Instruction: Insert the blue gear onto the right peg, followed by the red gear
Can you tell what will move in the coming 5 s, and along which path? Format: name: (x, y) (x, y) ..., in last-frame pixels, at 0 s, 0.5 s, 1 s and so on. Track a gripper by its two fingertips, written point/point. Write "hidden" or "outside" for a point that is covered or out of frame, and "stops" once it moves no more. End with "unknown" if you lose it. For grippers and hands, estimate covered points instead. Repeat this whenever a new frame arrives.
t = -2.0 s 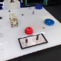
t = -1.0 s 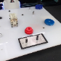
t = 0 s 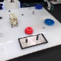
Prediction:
blue gear: (49, 22) (49, 22) (49, 22) (49, 22) (50, 22) (51, 21) (52, 20) (51, 19) (47, 21) (44, 26) (42, 30)
gripper: (52, 10)/outside (51, 18)/outside (47, 23)/(59, 21) (46, 24)/(58, 22) (45, 22)/(57, 20) (47, 22)/(55, 21) (49, 19)/(57, 18) (47, 18)/(56, 17) (42, 20)/(53, 18) (38, 26)/(49, 24) (34, 33)/(46, 31)

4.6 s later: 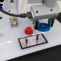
blue gear: (44, 27) (41, 31) (39, 35) (39, 35) (38, 34) (38, 36) (38, 38) (38, 39) stops
gripper: (37, 27)/(49, 25) (33, 33)/(45, 32) (32, 35)/(44, 34) (32, 35)/(44, 33) (32, 34)/(43, 33) (32, 36)/(43, 34) (32, 39)/(42, 37) (32, 39)/(43, 37) (32, 32)/(49, 29) (30, 23)/(46, 21) (27, 20)/(41, 18)

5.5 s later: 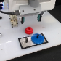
red gear: (29, 31) (29, 31) (29, 31) (29, 31) (29, 31) (29, 31) (29, 31) (29, 31) (29, 31) (29, 30) (30, 30)
gripper: (23, 21)/(38, 20) (22, 21)/(36, 19) (19, 22)/(34, 21) (20, 28)/(35, 26) (19, 30)/(34, 28) (20, 30)/(34, 28) (20, 31)/(35, 29) (20, 32)/(35, 30) (20, 32)/(35, 30) (21, 32)/(35, 30) (25, 31)/(32, 30)

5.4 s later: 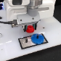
red gear: (30, 29) (31, 29) (32, 28) (32, 28) (34, 29) (35, 30) (37, 30) (38, 31) (38, 32) (38, 32) (37, 33)
gripper: (26, 30)/(33, 29) (27, 30)/(34, 28) (27, 28)/(35, 27) (27, 29)/(35, 28) (29, 30)/(37, 29) (30, 31)/(37, 30) (31, 31)/(38, 30) (33, 32)/(40, 31) (32, 33)/(40, 32) (33, 33)/(40, 32) (32, 34)/(39, 33)

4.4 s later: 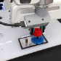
red gear: (38, 32) (37, 33) (37, 33) (38, 33) (38, 34) (39, 34) (39, 35) (39, 33) (38, 33) (38, 34) (38, 34)
gripper: (32, 33)/(40, 32) (32, 34)/(39, 32) (31, 34)/(39, 33) (33, 33)/(41, 31) (33, 34)/(41, 33) (34, 34)/(42, 32) (34, 36)/(42, 34) (34, 34)/(42, 33) (33, 34)/(41, 32) (33, 34)/(41, 33) (34, 34)/(41, 33)

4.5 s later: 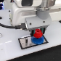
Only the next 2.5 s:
red gear: (38, 34) (38, 34) (39, 33) (39, 34) (38, 35) (38, 37)
gripper: (33, 34)/(41, 33) (34, 34)/(41, 33) (33, 36)/(41, 34) (34, 35)/(41, 33) (33, 35)/(41, 34) (33, 38)/(40, 36)

